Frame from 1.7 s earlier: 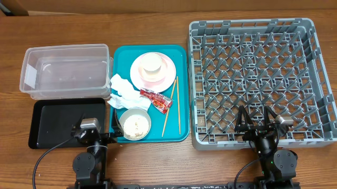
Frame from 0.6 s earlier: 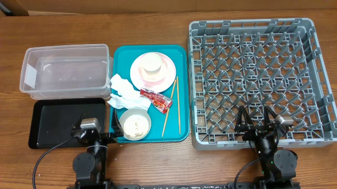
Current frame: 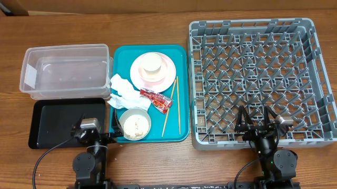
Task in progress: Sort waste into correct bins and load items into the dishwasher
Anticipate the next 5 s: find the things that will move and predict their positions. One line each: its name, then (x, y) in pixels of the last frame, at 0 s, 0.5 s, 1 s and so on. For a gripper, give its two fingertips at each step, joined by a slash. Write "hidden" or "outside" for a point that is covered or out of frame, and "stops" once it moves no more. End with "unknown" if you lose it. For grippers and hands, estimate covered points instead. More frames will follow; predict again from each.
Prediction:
robot's left gripper: (86, 113)/(114, 110) (86, 113)/(114, 110) (86, 113)/(114, 110) (86, 113)/(114, 110) (86, 113)/(114, 110) (85, 110)/(114, 108) (92, 106)/(122, 110) (105, 85)/(131, 86) (153, 92)/(157, 90) (161, 100)/(168, 98) (157, 95)/(165, 93)

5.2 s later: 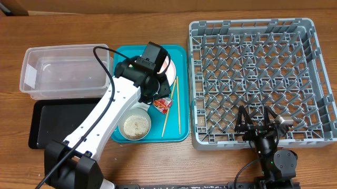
robot's left gripper: (156, 95)/(165, 92) (154, 92)/(162, 89) (155, 94)/(162, 91) (154, 95)/(163, 92) (154, 94)/(164, 91) (155, 94)/(164, 91) (158, 96)/(167, 92) (159, 99)/(169, 93) (160, 101)/(170, 95) stops

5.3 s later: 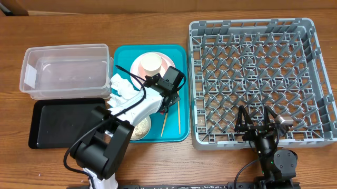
red snack wrapper: (157, 101) (156, 103) (154, 103) (153, 103) (152, 103) (151, 103) (154, 104) (160, 106) (162, 107) (161, 108) (152, 101)
wooden chopstick: (168, 108) (169, 108) (170, 109) (170, 109) (170, 109) (170, 109) (171, 109) (175, 109) stops
robot's left gripper: (165, 101)/(167, 100) (167, 102)/(167, 102) (162, 102)/(171, 99) (153, 105)/(162, 102) (146, 103)/(156, 99) (141, 103)/(155, 100) (148, 102)/(159, 100) (155, 104)/(164, 102) (154, 109)/(164, 106) (160, 109)/(160, 109) (159, 94)/(159, 94)

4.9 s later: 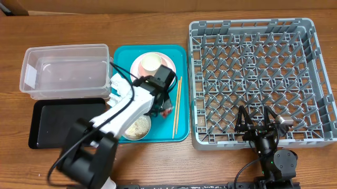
red snack wrapper: (160, 107) (119, 76) (82, 82) (73, 85) (73, 86) (73, 86) hidden hidden hidden (73, 86) (73, 86)
robot's left gripper: (159, 104)/(159, 104) (111, 76)/(111, 76) (79, 83)/(79, 83) (70, 87)/(72, 84) (76, 76)/(80, 70) (96, 92)/(109, 81) (116, 105)/(131, 98) (127, 104)/(141, 99) (124, 104)/(143, 98) (119, 99)/(136, 91) (121, 106)/(137, 98)

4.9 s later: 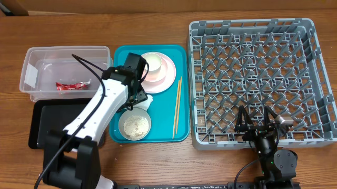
crumpled white napkin: (128, 94) (128, 94) (128, 94) (129, 95) (130, 95) (132, 96) (132, 90) (111, 75) (82, 73) (80, 77) (79, 78)
robot's left gripper: (121, 105)/(137, 98) (121, 106)/(138, 99) (124, 104)/(136, 99) (125, 103)/(137, 97) (125, 104)/(137, 99) (130, 102)/(138, 98) (134, 95)/(135, 95) (110, 68)/(110, 68) (74, 72)/(75, 71) (67, 77)/(83, 65) (89, 78)/(104, 67)

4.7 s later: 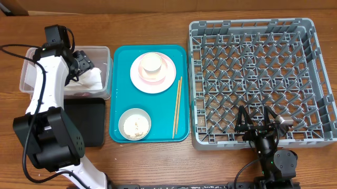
robot's left gripper: (71, 77)/(88, 66) (99, 84)/(116, 73) (133, 112)/(148, 110) (154, 121)/(168, 123) (157, 127)/(172, 130) (158, 127)/(170, 130) (156, 126)/(167, 128) (150, 128)/(160, 130) (147, 128)/(157, 130) (149, 126)/(156, 128) (148, 129)/(154, 130)

